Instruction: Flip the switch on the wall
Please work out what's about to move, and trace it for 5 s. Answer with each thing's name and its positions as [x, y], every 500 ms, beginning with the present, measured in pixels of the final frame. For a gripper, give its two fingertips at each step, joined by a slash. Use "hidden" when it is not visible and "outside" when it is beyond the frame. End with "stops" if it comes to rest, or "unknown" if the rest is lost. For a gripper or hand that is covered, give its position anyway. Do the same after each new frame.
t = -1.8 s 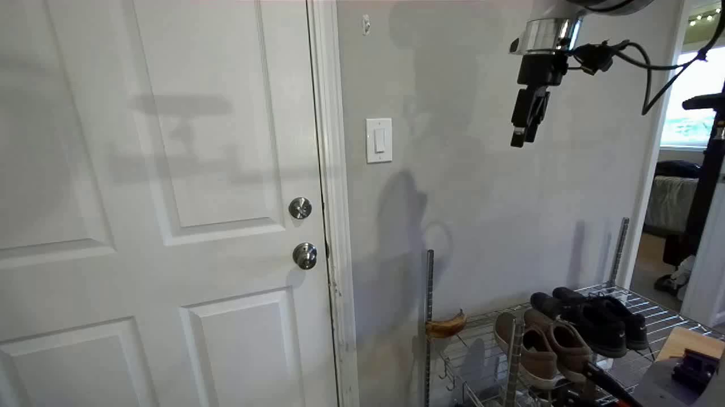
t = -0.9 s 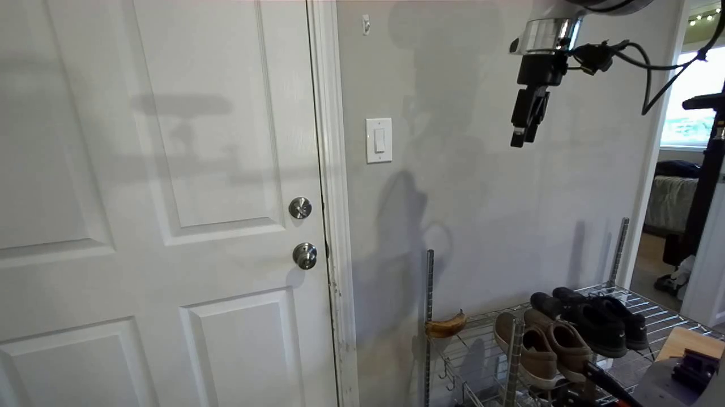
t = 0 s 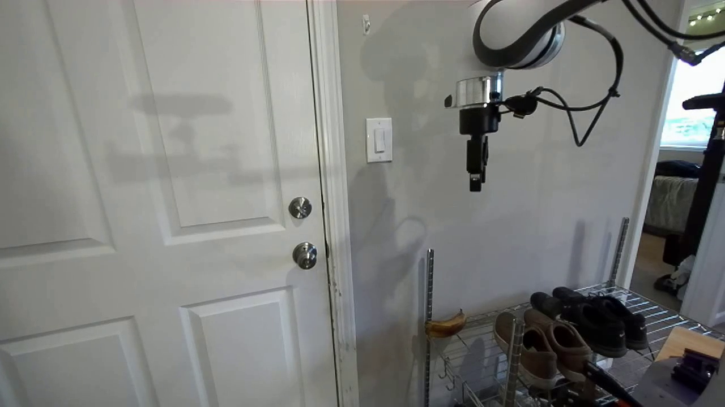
gripper: [482, 183]/[477, 191] [439, 190]/[435, 201] [422, 183]/[420, 198] [409, 173]/[411, 189] [394, 173]/[395, 189] [373, 175]/[370, 190] stops

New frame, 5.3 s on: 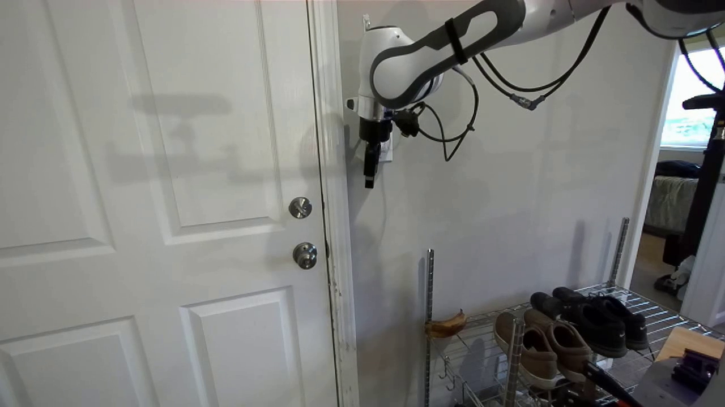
gripper: [374, 173]/[370, 187] [383, 171]/[376, 185] [384, 162]/[377, 177] [389, 155]/[384, 173] [386, 155]/[381, 173] [386, 154]/[383, 174] [385, 154]/[381, 173] [390, 147]/[383, 166] [391, 147]/[384, 166] [386, 150]/[381, 169] [383, 149]/[378, 168]

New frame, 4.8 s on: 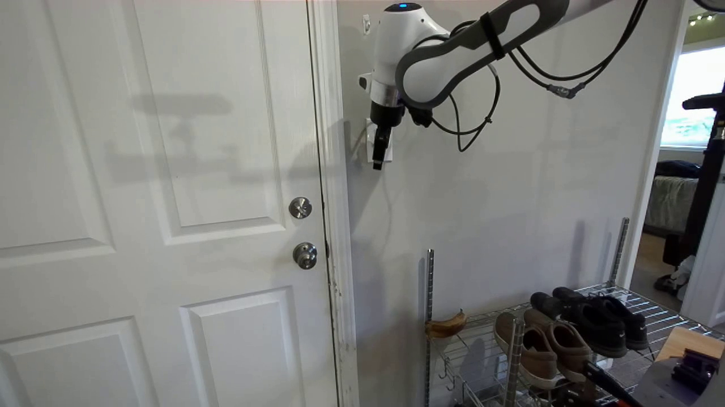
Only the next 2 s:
gripper: [382, 149]/[378, 168] [384, 149]/[380, 168] [383, 150]/[379, 168] [383, 151]/[380, 169] [403, 147]/[398, 164]

